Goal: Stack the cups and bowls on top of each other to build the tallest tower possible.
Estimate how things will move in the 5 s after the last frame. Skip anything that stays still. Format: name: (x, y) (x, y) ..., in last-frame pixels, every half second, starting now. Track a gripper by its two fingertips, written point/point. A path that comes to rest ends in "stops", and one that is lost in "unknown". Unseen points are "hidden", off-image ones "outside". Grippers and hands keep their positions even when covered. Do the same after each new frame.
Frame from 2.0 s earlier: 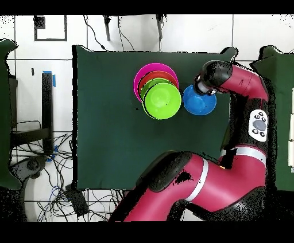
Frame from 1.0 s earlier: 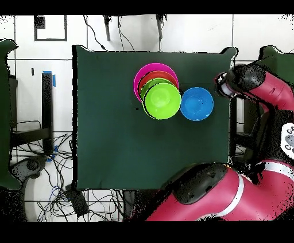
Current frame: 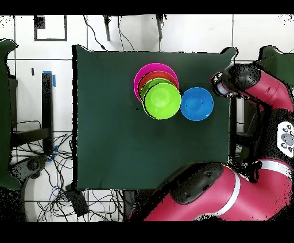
gripper: (214, 85)/(220, 92) (211, 88)/(216, 95) (207, 92)/(212, 99) (205, 91)/(210, 97) (203, 90)/(208, 97) (203, 91)/(208, 98) (203, 91)/(208, 98) (203, 91)/(208, 98) (202, 91)/(207, 98) (199, 92)/(204, 99) (197, 94)/(203, 101)

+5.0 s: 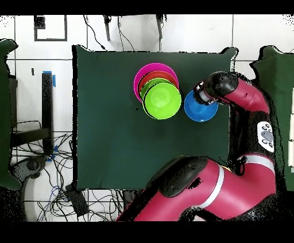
gripper: (197, 94)/(203, 101) (199, 93)/(204, 100) (202, 92)/(207, 99) (205, 87)/(211, 95) (207, 81)/(213, 88) (205, 81)/(210, 88) (205, 81)/(210, 88) (202, 82)/(208, 89) (198, 87)/(203, 94) (200, 90)/(201, 91) (201, 89)/(202, 90)

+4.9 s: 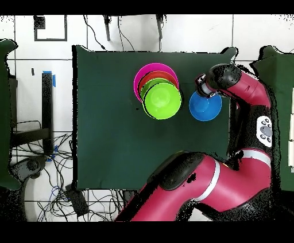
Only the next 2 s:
blue bowl: (205, 105) (206, 105) (212, 105) (220, 103) (228, 100)
gripper: (201, 89)/(202, 90) (201, 90)/(202, 90) (203, 92)/(203, 92) (209, 91)/(209, 91) (216, 87)/(216, 87)

